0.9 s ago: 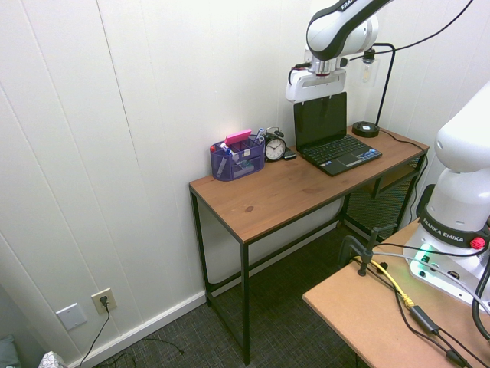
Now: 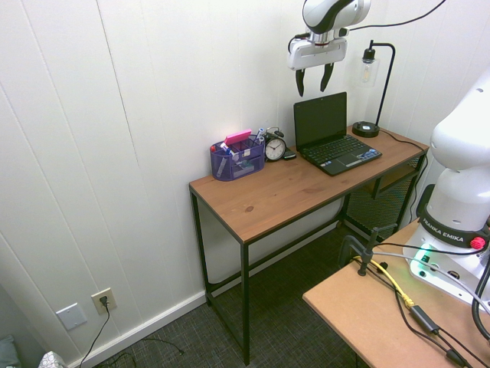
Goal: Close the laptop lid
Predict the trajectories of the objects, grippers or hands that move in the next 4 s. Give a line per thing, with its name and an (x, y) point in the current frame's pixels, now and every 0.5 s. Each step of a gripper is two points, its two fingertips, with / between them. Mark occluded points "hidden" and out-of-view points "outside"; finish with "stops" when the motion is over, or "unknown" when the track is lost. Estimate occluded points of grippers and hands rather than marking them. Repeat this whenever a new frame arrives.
robot gripper: (302, 96)/(322, 91) (304, 90)/(324, 87) (305, 89)/(324, 86) (309, 88)/(323, 86) (312, 88)/(318, 87) (313, 92)/(315, 92) (317, 101)/(319, 101) (325, 108)/(327, 108) (331, 113)/(333, 113)

